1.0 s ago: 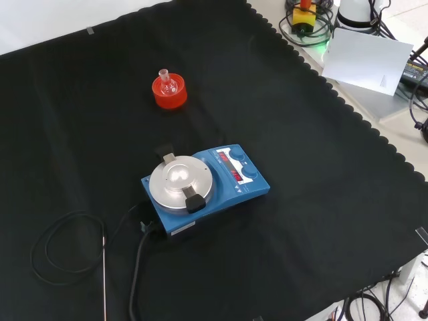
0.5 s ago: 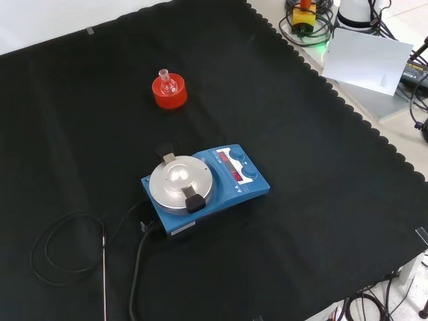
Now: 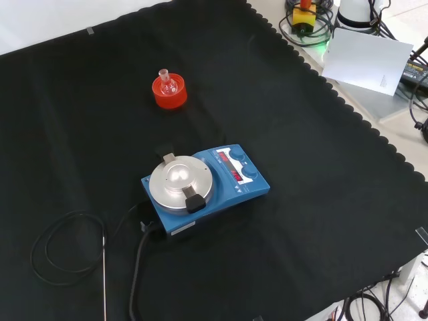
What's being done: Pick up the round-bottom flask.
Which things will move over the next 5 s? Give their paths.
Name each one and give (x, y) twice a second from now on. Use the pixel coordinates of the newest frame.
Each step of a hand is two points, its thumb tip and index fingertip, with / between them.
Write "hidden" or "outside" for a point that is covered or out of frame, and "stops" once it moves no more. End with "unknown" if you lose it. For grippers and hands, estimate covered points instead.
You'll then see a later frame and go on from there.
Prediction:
white five-fingered robot hand: outside outside outside (175, 15)/(144, 9) (171, 37)/(137, 28) (173, 45)/(136, 31) (174, 58)/(140, 47) (176, 72)/(143, 62) (176, 80)/(147, 71) (173, 81)/(150, 73) (170, 80)/(152, 73)

